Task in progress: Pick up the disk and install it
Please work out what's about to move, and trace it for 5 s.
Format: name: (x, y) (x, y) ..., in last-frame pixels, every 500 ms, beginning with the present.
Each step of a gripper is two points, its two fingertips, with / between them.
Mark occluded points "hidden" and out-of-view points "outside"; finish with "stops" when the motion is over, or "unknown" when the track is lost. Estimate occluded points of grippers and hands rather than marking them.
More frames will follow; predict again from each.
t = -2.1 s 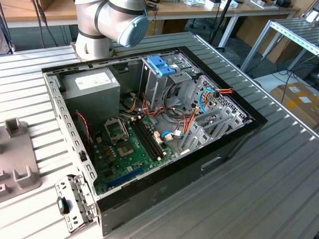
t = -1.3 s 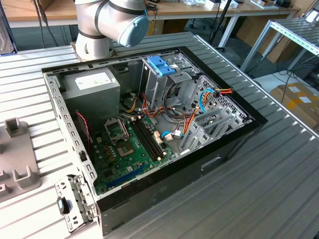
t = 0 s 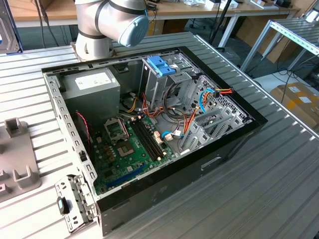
hard disk in blue caddy: (8, 28) (9, 27) (10, 26) (10, 25) (11, 25) (13, 24) (14, 24) (15, 23) (16, 23) (18, 22) (19, 22)

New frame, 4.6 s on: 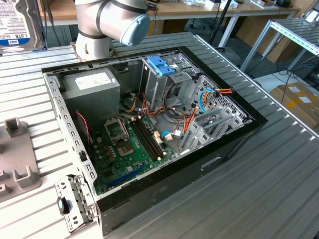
hard disk in blue caddy: (18, 22) (19, 21) (21, 21) (22, 21) (24, 20) (26, 20) (28, 20) (31, 19) (33, 19) (36, 19) (38, 18)
gripper: outside outside outside outside outside outside outside/(3, 5) outside/(6, 5) outside/(10, 4) outside/(13, 4) outside/(16, 4)

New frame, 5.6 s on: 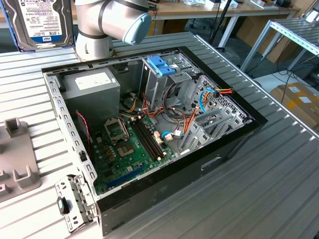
hard disk in blue caddy: (41, 18) (44, 18) (47, 18) (50, 17) (53, 17) (57, 16) (61, 16) (64, 15) (66, 15) (69, 15) (71, 15)
gripper: outside/(20, 4) outside/(23, 4) outside/(25, 3) outside/(30, 3) outside/(34, 3) outside/(39, 3) outside/(43, 2) outside/(47, 2) outside/(50, 2) outside/(54, 2) outside/(57, 2)

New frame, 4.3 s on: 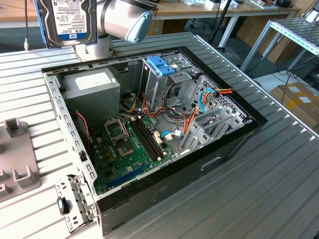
hard disk in blue caddy: (68, 15) (70, 15) (72, 15) (73, 15) (74, 15) (75, 16) (75, 16) (76, 17) (77, 18) stops
gripper: outside/(52, 2) outside/(56, 2) outside/(58, 1) outside/(58, 1) outside/(60, 4) outside/(61, 4) outside/(61, 5) outside/(62, 6) outside/(62, 6) stops

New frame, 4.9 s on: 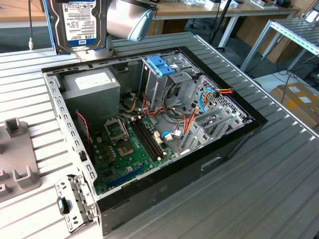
hard disk in blue caddy: (78, 19) (78, 20) (79, 20) (79, 21) (80, 21) (80, 22) (81, 23) (82, 23) (82, 24) stops
gripper: (59, 0)/(63, 8) (60, 1)/(64, 9) (60, 2)/(64, 9) (61, 2)/(65, 10) (61, 3)/(66, 11) (62, 4)/(66, 12) (62, 5)/(67, 13) (63, 6)/(68, 14) (64, 7)/(68, 15) stops

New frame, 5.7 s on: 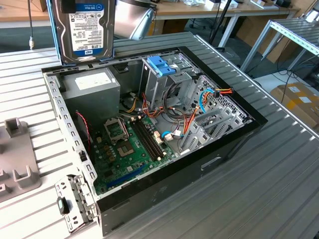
hard disk in blue caddy: (84, 26) (85, 27) (85, 28) (86, 29) (86, 29) (87, 30) (87, 31) (88, 31) (89, 32) stops
gripper: (66, 10)/(71, 18) (66, 11)/(71, 19) (67, 12)/(72, 20) (68, 12)/(73, 21) (68, 13)/(73, 22) (69, 14)/(74, 23) (69, 15)/(75, 24) (70, 16)/(75, 25) (71, 17)/(76, 26) stops

